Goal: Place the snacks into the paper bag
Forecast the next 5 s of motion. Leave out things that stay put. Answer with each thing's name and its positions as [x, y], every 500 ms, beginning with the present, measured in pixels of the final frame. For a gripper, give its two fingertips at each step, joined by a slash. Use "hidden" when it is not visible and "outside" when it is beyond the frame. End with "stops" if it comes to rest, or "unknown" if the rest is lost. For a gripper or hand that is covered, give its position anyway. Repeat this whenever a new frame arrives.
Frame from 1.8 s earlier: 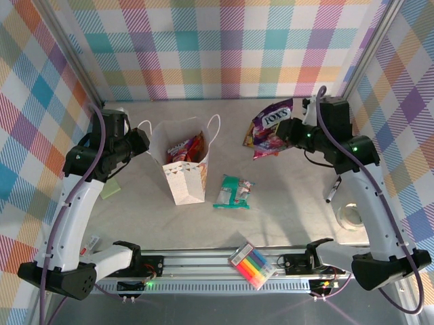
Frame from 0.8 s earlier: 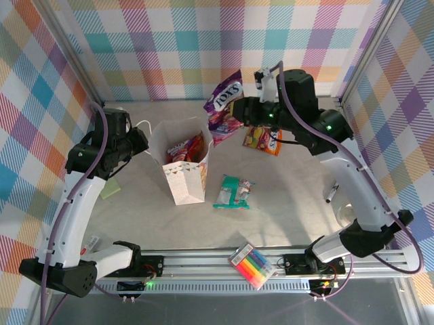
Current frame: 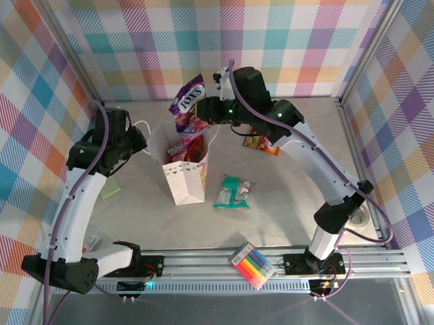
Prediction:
purple Fox's candy packet: [190, 109] [178, 112] [173, 119] [170, 126] [170, 135] [169, 146] stops
robot's right gripper: [196, 110]/[200, 110] [184, 110]/[187, 110] [178, 115]/[182, 115] [174, 123]/[180, 123] [174, 129]/[185, 130] [187, 121]/[201, 120] [214, 128]/[231, 126] [246, 141]/[262, 143] [254, 150]/[272, 158] [251, 156]/[271, 167] [248, 166]/[268, 178]

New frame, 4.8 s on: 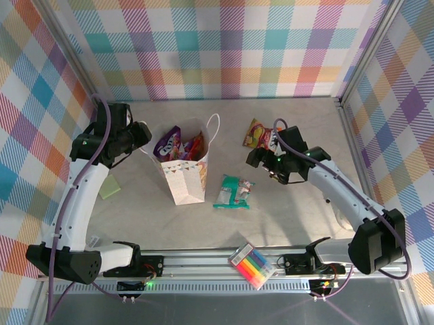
teal snack packet: [233, 192] [233, 192] [233, 192] [233, 192] [233, 192] [232, 192] [230, 192] [231, 192] [237, 192] [245, 185] [251, 176]
robot's right gripper: [250, 163]/[269, 174] [246, 172]/[265, 184] [243, 178]/[261, 190] [236, 185]/[254, 195] [229, 188]/[249, 198] [227, 191]/[245, 199] [229, 191]/[240, 196] [231, 191]/[237, 193] [237, 189]/[242, 190] [244, 184]/[248, 184] [249, 174]/[253, 175]

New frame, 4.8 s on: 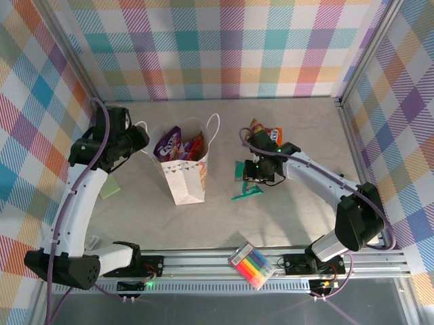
teal snack packet: [248, 180] [256, 169] [262, 161] [268, 152] [269, 142] [265, 129] [254, 115] [234, 108] [206, 105] [190, 108] [182, 114]
robot's right gripper: [246, 178]/[250, 179] [254, 168]/[258, 169] [263, 158]/[267, 159] [268, 155]/[272, 155] [269, 144]/[273, 145] [267, 131]/[271, 132] [255, 117]/[258, 117] [235, 108]/[238, 108] [209, 105]/[211, 105] [190, 111]/[193, 111] [181, 115]/[183, 114]

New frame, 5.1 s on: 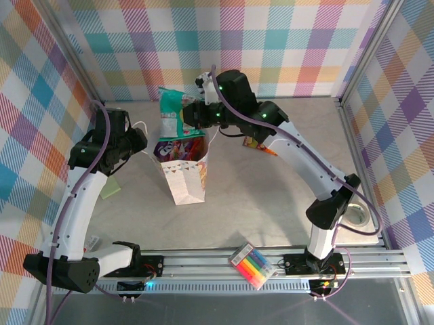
teal snack packet: [181, 115] [183, 121] [185, 128] [187, 138] [187, 138] [187, 138] [187, 139] [187, 140] [184, 142] stops
robot's right gripper: [181, 116]/[183, 115] [184, 121]/[186, 120] [185, 125]/[188, 125] [184, 128]/[199, 126] [187, 129]/[200, 127] [189, 134]/[203, 131] [192, 136]/[194, 136] [193, 137]/[195, 137] [189, 137]/[191, 137] [184, 144]/[186, 143] [177, 146]/[194, 141]

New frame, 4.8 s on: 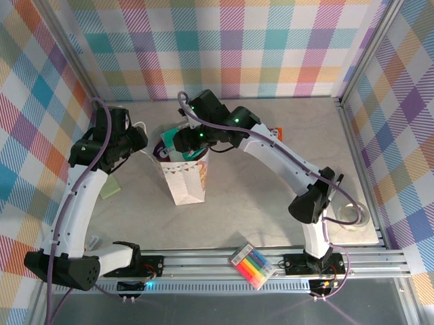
purple Fox's candy packet: [167, 150] [167, 150] [167, 150] [171, 143] [180, 138] [190, 150] [199, 162] [204, 158] [205, 156] [206, 155] [209, 148]
teal snack packet: [182, 144] [185, 144] [187, 144] [191, 137] [198, 135] [199, 157] [200, 179] [203, 178] [205, 176] [206, 174] [206, 163]
white patterned paper bag: [182, 160] [182, 160] [182, 160] [185, 154] [193, 148] [204, 157] [215, 165] [219, 162] [220, 160] [220, 158] [221, 155]
robot's left gripper: [132, 140]/[140, 136] [135, 139]/[142, 136] [138, 138]/[144, 135] [153, 129]/[154, 128] [162, 123]/[162, 123] [156, 133]/[158, 132] [158, 116]/[162, 115] [153, 147]/[164, 143] [159, 182]/[172, 179] [176, 190]/[181, 189] [174, 146]/[175, 146]
robot's right gripper: [177, 146]/[188, 142] [191, 135]/[210, 128] [213, 131]/[233, 126] [213, 119]/[214, 119] [220, 113]/[220, 113] [224, 114]/[224, 114] [222, 113]/[222, 112] [231, 109]/[231, 109] [232, 107]/[233, 107] [234, 112]/[234, 112] [236, 108]/[237, 108]

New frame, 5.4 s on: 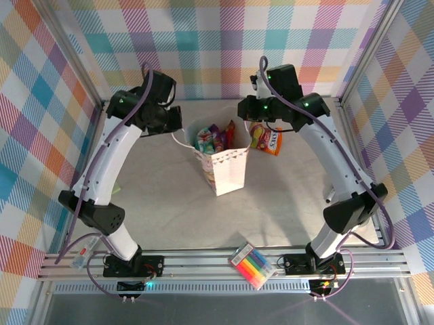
purple Fox's candy packet: [216, 137] [192, 138] stops
teal snack packet: [205, 142] [179, 143] [178, 143] stops
white patterned paper bag: [221, 150] [197, 151] stops
robot's left gripper: [173, 125]/[173, 125] [168, 128]/[169, 128] [160, 125]/[163, 125] [148, 123]/[157, 121] [146, 123]/[158, 121] [148, 121]/[161, 119] [148, 121]/[161, 119] [149, 121]/[161, 119] [149, 121]/[161, 119] [147, 122]/[160, 119] [144, 127]/[157, 124]
robot's right gripper: [237, 111]/[238, 111] [235, 121]/[236, 121] [229, 118]/[240, 121] [244, 117]/[262, 119] [268, 126]/[289, 135] [271, 134]/[288, 145] [268, 131]/[283, 142] [266, 133]/[278, 143] [268, 138]/[272, 142] [273, 140]/[273, 141] [270, 139]/[270, 139]

